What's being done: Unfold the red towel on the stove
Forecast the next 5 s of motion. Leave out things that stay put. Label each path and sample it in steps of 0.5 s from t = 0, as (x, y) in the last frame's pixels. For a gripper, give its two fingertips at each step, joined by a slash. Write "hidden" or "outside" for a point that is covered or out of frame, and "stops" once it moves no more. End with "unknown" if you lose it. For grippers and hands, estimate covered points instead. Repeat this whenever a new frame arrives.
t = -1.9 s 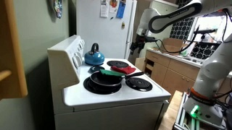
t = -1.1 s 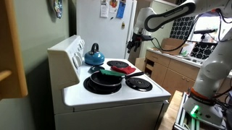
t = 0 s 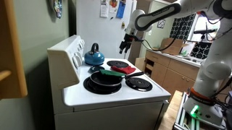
gripper: (125, 53)/(120, 54) (120, 59)/(116, 59) (121, 59)/(117, 59) (121, 64)/(118, 64) (121, 67)/(118, 66) (120, 68)/(118, 67) (122, 67)/(119, 66) (123, 69)/(121, 68) (124, 68)/(121, 66) (124, 69)/(122, 68) (124, 70)/(123, 69)

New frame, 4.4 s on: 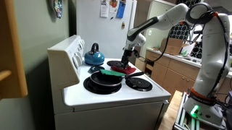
red towel: (124, 70) (123, 69) (123, 69) (122, 68) (122, 63) (123, 58) (122, 57) (122, 57) (125, 58) (130, 59) (132, 62)
gripper: (124, 69)/(122, 68) (124, 69)/(123, 69) (123, 70)/(123, 69) (122, 64)/(122, 64) (123, 55)/(123, 55) (126, 48)/(125, 48) (124, 47)/(124, 47) (124, 47)/(124, 47) (128, 45)/(128, 45) (134, 48)/(134, 48) (136, 51)/(136, 51)

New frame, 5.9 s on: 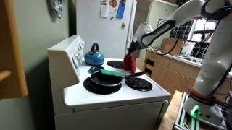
red towel: (129, 64) (128, 66) (128, 66) (128, 66) (128, 66) (128, 66) (127, 65) (130, 64) (134, 62) (137, 61) (145, 57)
gripper: (129, 55)/(129, 55) (126, 52)/(122, 53) (130, 55)/(124, 56) (136, 64)/(130, 64) (141, 68)/(134, 69) (140, 72)/(134, 72) (137, 73)/(133, 73) (133, 72)/(133, 72) (132, 63)/(132, 63) (142, 49)/(142, 49) (148, 44)/(148, 44)

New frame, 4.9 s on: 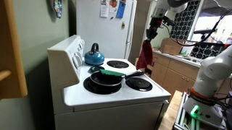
red towel: (146, 57) (143, 57) (142, 56) (139, 59) (135, 62) (139, 61) (143, 59) (147, 58) (151, 59) (148, 62) (145, 64)
gripper: (148, 44)/(148, 44) (148, 44)/(148, 44) (148, 41)/(147, 41) (146, 47)/(145, 47) (144, 50)/(143, 50) (154, 43)/(154, 43) (156, 37)/(156, 36) (152, 43)/(152, 43) (159, 39)/(159, 38) (156, 45)/(156, 44) (151, 54)/(151, 54)

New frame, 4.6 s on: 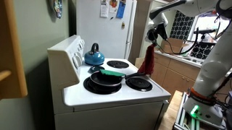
red towel: (148, 63) (145, 65) (140, 65) (133, 62) (129, 61) (126, 62) (124, 64) stops
gripper: (156, 46)/(155, 46) (150, 55)/(149, 55) (142, 57)/(142, 57) (135, 55)/(134, 55) (129, 54)/(129, 54) (124, 53)/(124, 53) (124, 53)/(121, 53) (127, 51)/(122, 51) (125, 54)/(120, 54) (125, 60)/(121, 60) (125, 61)/(121, 61)

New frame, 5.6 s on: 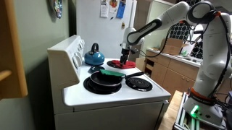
red towel: (124, 64) (124, 64) (124, 64) (125, 66) (125, 69) stops
gripper: (124, 64)/(121, 66) (122, 66)/(121, 68) (121, 67)/(121, 67) (122, 66)/(122, 67) (124, 67)/(123, 68) (127, 62)/(124, 63) (136, 66)/(132, 67) (140, 67)/(137, 69) (139, 67)/(136, 68) (137, 67)/(135, 68) (136, 68)/(134, 69)

